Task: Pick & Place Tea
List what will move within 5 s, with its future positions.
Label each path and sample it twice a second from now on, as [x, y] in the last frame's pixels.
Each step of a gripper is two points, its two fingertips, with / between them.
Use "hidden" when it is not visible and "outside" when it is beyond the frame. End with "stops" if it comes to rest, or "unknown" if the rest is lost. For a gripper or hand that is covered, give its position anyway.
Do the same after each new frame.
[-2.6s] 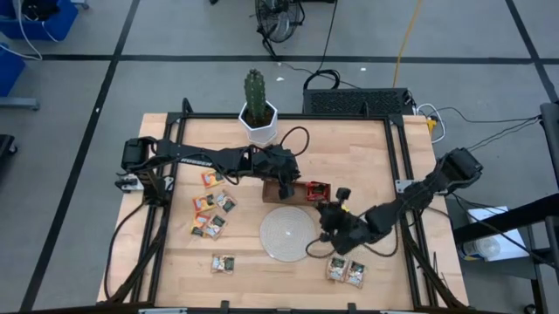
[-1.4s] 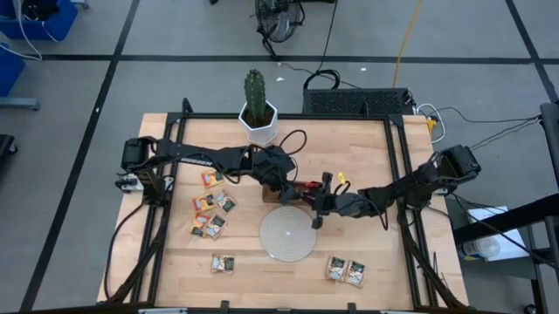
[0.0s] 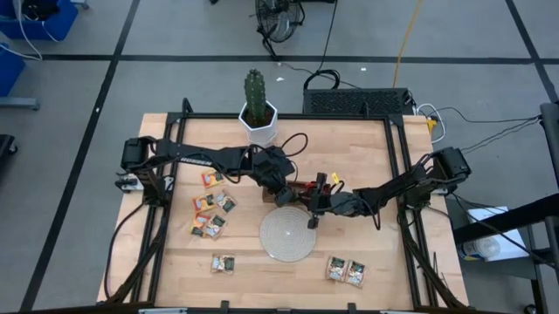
robot's left gripper: [295, 195]/[298, 202] [293, 196]/[295, 199] [283, 206]/[283, 206] [275, 205]/[275, 205] [283, 180]/[283, 180] [284, 178]/[284, 178] [291, 185]/[291, 185] [289, 186]/[289, 186] [291, 185]/[291, 185] [291, 182]/[291, 182] [291, 176]/[290, 176]
robot's right gripper: [293, 193]/[293, 193] [292, 193]/[292, 192] [292, 200]/[293, 195] [293, 206]/[294, 200] [314, 199]/[315, 193] [330, 186]/[331, 181] stops

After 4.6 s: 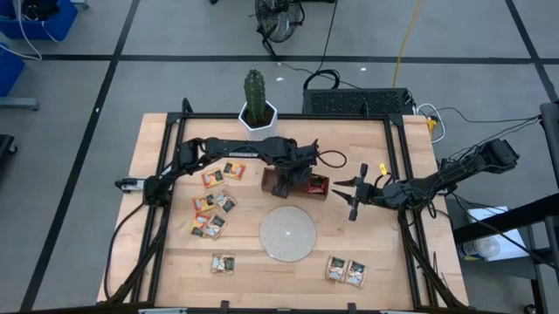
robot's left gripper: [291, 179]/[291, 180] [291, 174]/[291, 175] [294, 162]/[292, 168] [291, 152]/[290, 160] [295, 172]/[295, 173] [294, 176]/[294, 176] [293, 182]/[293, 182] [298, 177]/[298, 177] [296, 181]/[296, 183] [294, 197]/[294, 198] [297, 193]/[296, 196]

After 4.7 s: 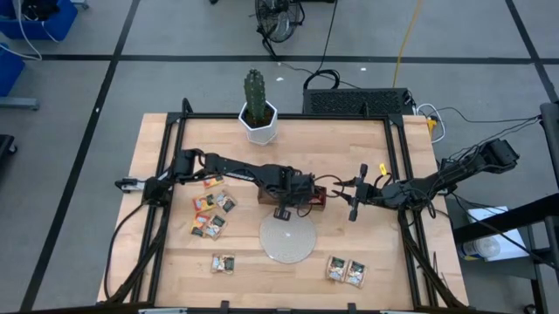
robot's left gripper: [294, 199]/[294, 199] [300, 191]/[300, 193] [300, 186]/[299, 189] [303, 183]/[303, 186] [278, 172]/[277, 175] stops
robot's right gripper: [331, 187]/[333, 182] [331, 187]/[333, 182] [331, 187]/[333, 182] [333, 186]/[335, 181] [338, 184]/[339, 179] [339, 184]/[340, 179] [339, 184]/[340, 179] [338, 205]/[337, 199] [337, 239]/[337, 238] [348, 257]/[348, 257] [364, 270]/[364, 270]

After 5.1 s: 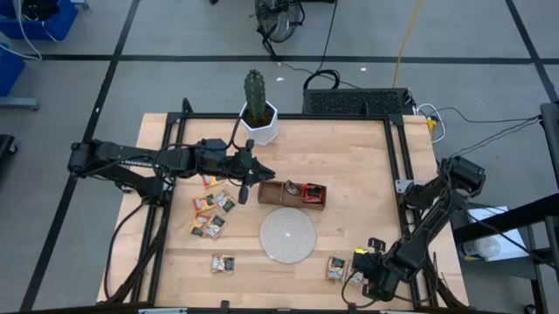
beige tea packet: [355, 274] [351, 271] [345, 258] [339, 227] hidden hidden hidden hidden hidden hidden [341, 215]
robot's right gripper: [361, 273]/[361, 273] [355, 270]/[355, 270] [353, 244]/[353, 244] [345, 219]/[345, 219] [334, 232]/[336, 226] [342, 224]/[346, 213] [354, 228]/[358, 219] [370, 216]/[375, 207] [354, 226]/[364, 218] [349, 226]/[362, 221] [342, 220]/[352, 213]

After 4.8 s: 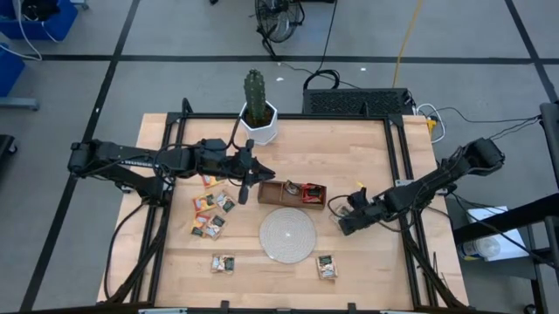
beige tea packet: [341, 215] [341, 215] hidden hidden hidden [337, 206] [337, 203] hidden hidden hidden hidden
robot's right gripper: [344, 222]/[355, 216] [333, 210]/[342, 202] [321, 223]/[327, 215] [328, 238]/[336, 231] [332, 228]/[341, 223] [338, 220]/[346, 214] [335, 224]/[340, 215] [341, 207]/[347, 196] [335, 206]/[346, 196] [340, 209]/[350, 201] [343, 207]/[348, 203]

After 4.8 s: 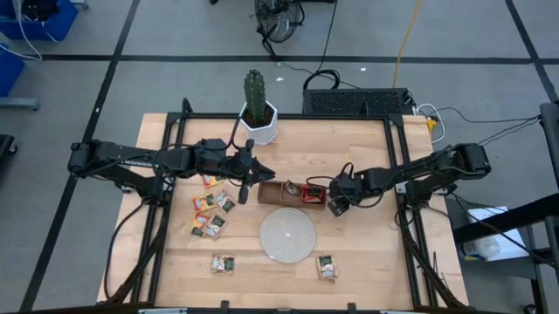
beige tea packet: hidden hidden [330, 191] [312, 190] [297, 189] [294, 187] [291, 185] hidden hidden hidden hidden
robot's left gripper: [277, 173]/[277, 176] [277, 173]/[277, 176] [277, 173]/[277, 176] [277, 173]/[277, 176] [278, 171]/[278, 174] [277, 174]/[277, 177] [284, 180]/[286, 190] [290, 180]/[294, 190] [289, 180]/[293, 189] [288, 188]/[288, 188] [284, 184]/[284, 184]
robot's right gripper: [342, 207]/[349, 202] [343, 206]/[346, 204] [338, 199]/[339, 199] [308, 196]/[309, 195] [297, 195]/[298, 194] [294, 191]/[294, 190] [293, 187]/[294, 186] [292, 188]/[292, 187] [292, 188]/[292, 187] [291, 190]/[293, 187] [296, 194]/[300, 186]

